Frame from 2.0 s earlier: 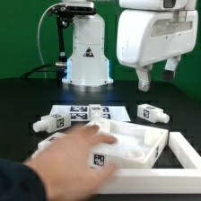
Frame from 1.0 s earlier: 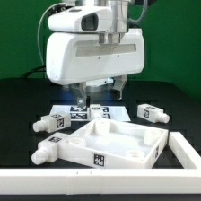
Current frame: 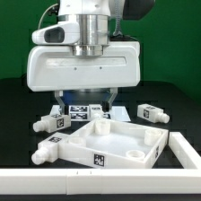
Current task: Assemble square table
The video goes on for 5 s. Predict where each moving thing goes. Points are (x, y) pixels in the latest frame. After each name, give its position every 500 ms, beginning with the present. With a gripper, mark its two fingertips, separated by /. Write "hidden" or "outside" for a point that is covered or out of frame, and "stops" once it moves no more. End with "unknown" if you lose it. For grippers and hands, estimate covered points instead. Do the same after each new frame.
white square tabletop: (116, 144) (116, 144) (116, 144) (116, 144) (124, 145) (132, 147) (135, 147) (137, 150) stops
gripper: (68, 114)/(101, 112) (70, 117)/(103, 118) (71, 135)/(101, 138) (79, 137)/(97, 138) (86, 137)/(89, 138) (90, 147)/(93, 146) (89, 146)/(92, 146) (90, 150)/(93, 150) (90, 154)/(93, 154) (80, 126)/(110, 125) (84, 117)/(119, 115)

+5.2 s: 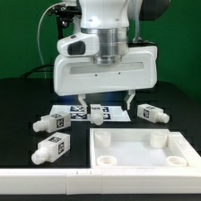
white table leg: (152, 114) (152, 114) (152, 114) (152, 114) (152, 114) (153, 113) (152, 113) (150, 115) (149, 117) (151, 119) (152, 119)
gripper: (88, 114)/(120, 111) (100, 111)/(127, 106) (143, 110)/(161, 103) (143, 110)/(161, 103) (150, 115)/(167, 108) (155, 113)/(162, 111) (159, 111)/(160, 108) (160, 113)/(154, 109) (161, 113)/(153, 110) (161, 112)/(150, 111) (159, 113)/(147, 113)

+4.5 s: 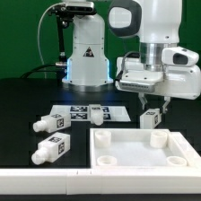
gripper: (161, 112)/(150, 111) (159, 113)/(147, 113) (168, 108)/(142, 106) (177, 109)/(152, 106) (178, 107)/(166, 104) (162, 110)/(168, 105) (156, 110)/(181, 105) (142, 114)/(172, 111) (140, 112)/(170, 113) (148, 118)/(177, 115) (146, 114)/(174, 113)

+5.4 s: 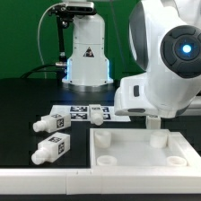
white table leg: (153, 121) (153, 121) (153, 121) (155, 117) (160, 100) (166, 95) (176, 99) (184, 100) (183, 112) (180, 124) (180, 132)
gripper: (144, 116)/(173, 116) (142, 116)/(170, 119) (143, 118)/(166, 120) (149, 116)/(161, 116) (152, 100)/(165, 101) (158, 92)/(173, 91) (165, 96)/(182, 94) (175, 91)/(193, 89) (171, 102)/(188, 100) (167, 117)/(184, 116) (169, 124)/(186, 122)

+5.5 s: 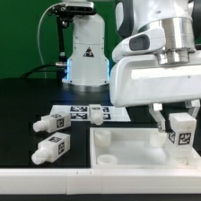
gripper: (169, 132)/(185, 130) (168, 134)/(185, 132) (158, 128)/(197, 124) (161, 131)/(199, 125) (170, 130)/(192, 128) (172, 129)/(190, 132) (174, 128)/(188, 134) (179, 128)/(182, 133) (173, 126)/outside (163, 130)/outside (172, 133)/(196, 134)

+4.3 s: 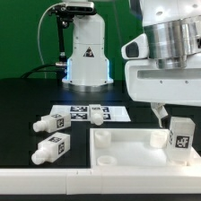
gripper: (169, 128)/outside (165, 133)/outside (170, 133)/(188, 136) (181, 134)/(190, 139) (168, 130)/(191, 135) (159, 132)/outside (161, 132)/outside (170, 130)/(189, 132) (176, 129)/(187, 133) (162, 128)/(195, 132) (155, 131)/(198, 131)

